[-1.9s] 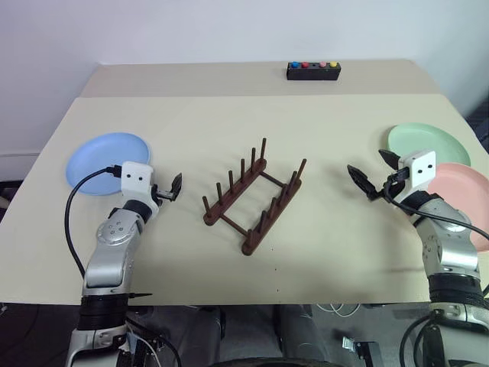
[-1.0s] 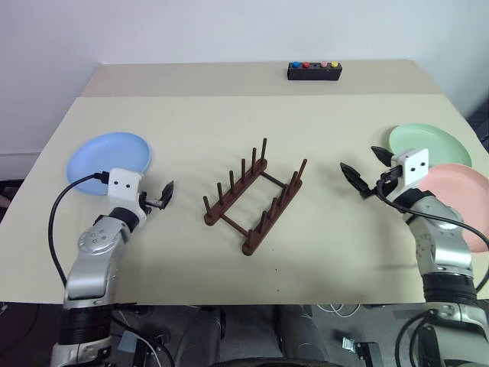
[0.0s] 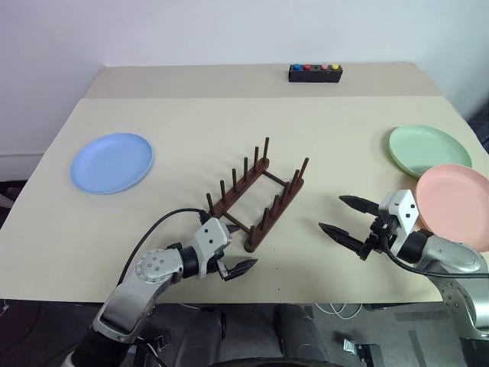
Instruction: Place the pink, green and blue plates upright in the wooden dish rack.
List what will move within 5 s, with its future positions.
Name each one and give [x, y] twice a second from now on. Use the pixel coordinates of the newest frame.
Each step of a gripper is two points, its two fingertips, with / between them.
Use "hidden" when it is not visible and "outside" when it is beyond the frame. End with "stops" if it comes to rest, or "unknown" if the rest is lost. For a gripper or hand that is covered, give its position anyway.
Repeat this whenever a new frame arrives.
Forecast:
wooden dish rack: [254, 198] [263, 186] [281, 192] [304, 186] [316, 177] [313, 176] [313, 176] [313, 174] [306, 159] stops
left gripper: [241, 227]/[258, 260] [243, 224]/[249, 234] [243, 222]/[248, 235] [261, 209]/[265, 221] [271, 199]/[274, 211] [267, 193]/[270, 216] [260, 222]/[261, 226] [274, 208]/[276, 211] [263, 188]/[266, 191] [264, 201]/[266, 204] [280, 223]/[281, 226]
right gripper: [319, 223]/[338, 196] [319, 219]/[339, 193] [316, 225]/[335, 198] [329, 234]/[351, 209] [331, 235]/[354, 209] [332, 231]/[351, 209] [349, 219]/[351, 216] [348, 203]/[351, 200] [340, 188]/[342, 186] [348, 193]/[361, 181] [395, 208]/[422, 199]

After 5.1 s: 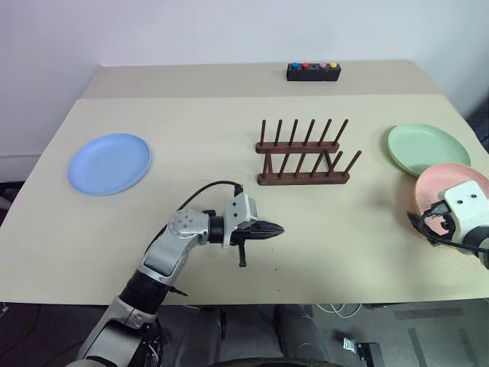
pink plate: [461, 207] [466, 199] [459, 161] [390, 109] [347, 83] [349, 100] [355, 106] [356, 106] [359, 122] [357, 131] [354, 131]
green plate: [430, 152] [430, 150] [430, 149] [430, 149] [430, 149] [430, 149] [430, 149] [430, 149] [430, 149] [430, 149] [437, 144]
left gripper: [283, 228]/[284, 231] [286, 230]/[287, 233] [289, 230]/[290, 233] [282, 223]/[282, 226] [276, 219]/[276, 221] [275, 219]/[276, 222] [275, 219]/[276, 222] [276, 215]/[277, 217] stops
right gripper: [407, 212]/[436, 203] [419, 209]/[433, 203] [423, 181]/[427, 178] [378, 133]/[383, 129] [350, 107]/[355, 104] [353, 115]/[358, 112] [361, 114]/[367, 111] [363, 113]/[368, 111] [395, 109]/[420, 103] [433, 102]/[466, 93] [431, 133]/[456, 125]

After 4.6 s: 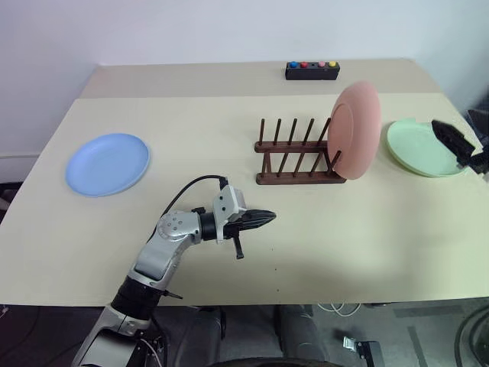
green plate: [428, 148] [440, 143] [451, 138] [439, 76] [381, 9] [330, 56] [309, 86] [310, 96] [312, 104] [312, 116] [311, 121]
left gripper: [276, 214]/[277, 216] [275, 214]/[276, 216] [274, 213]/[275, 216] [274, 213]/[274, 216] [273, 213]/[273, 215] [268, 210]/[269, 213] [263, 208]/[265, 211] stops
right gripper: [432, 120]/[468, 110] [430, 136]/[453, 129] [429, 152]/[438, 147] [410, 109]/[416, 104] [361, 46]/[372, 40] [326, 91]/[334, 87] [311, 115]/[317, 111] [312, 120]/[318, 117] [314, 121]/[323, 115] [311, 125]/[326, 110] [311, 125]/[330, 104]

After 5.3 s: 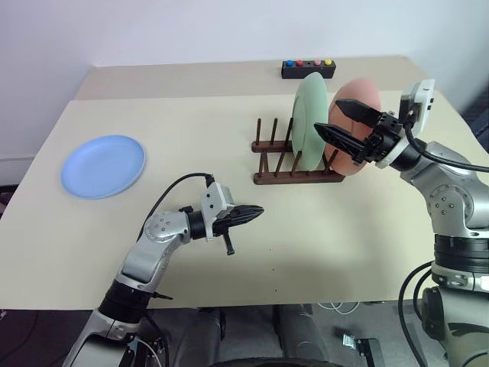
blue plate: [103, 167] [103, 167] [103, 167] [103, 167] [103, 167] [105, 162] [159, 104] [212, 47] [240, 53] [254, 56] [257, 58]
left gripper: [264, 208]/[264, 210] [259, 205]/[260, 207] [170, 142]/[196, 162] [63, 135]/[105, 139] [40, 162]/[72, 165] [64, 166]/[69, 168] [109, 100]/[113, 101] [153, 34]/[157, 33] [181, 31]/[187, 29] [196, 30]/[201, 28] [97, 6]/[142, 6]
right gripper: [313, 125]/[335, 101] [309, 109]/[334, 72] [270, 139]/[292, 89] [251, 149]/[270, 100] [251, 154]/[269, 105] [254, 156]/[272, 109] [251, 148]/[266, 101] [248, 141]/[260, 93] [249, 127]/[255, 97] [251, 123]/[250, 117] [254, 124]/[253, 119]

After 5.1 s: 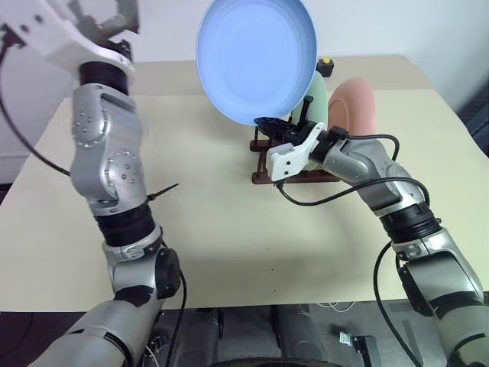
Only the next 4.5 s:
green plate: [309, 121] [309, 121] [309, 121] [309, 121] [309, 121] [310, 121] [311, 121] [314, 124] [315, 127] [316, 128]
blue plate: [257, 58] [243, 64] [231, 76] [247, 85] [258, 95] [267, 105] [271, 124] [274, 128] stops
left gripper: [73, 0]/[127, 0] [109, 68]/[152, 74] [183, 153]/[212, 167] [205, 162]/[231, 182] [213, 165]/[238, 187] [218, 166]/[243, 190] [218, 166]/[243, 190] [213, 167]/[237, 190] [205, 169]/[228, 192] [192, 176]/[215, 196]
right gripper: [255, 125]/[254, 119] [244, 123]/[248, 116] [232, 124]/[244, 115] [247, 116]/[257, 110] [257, 115]/[266, 110] [263, 115]/[274, 110] [260, 119]/[283, 106] [294, 139]/[318, 120] [348, 173]/[374, 149] [393, 205]/[421, 180]

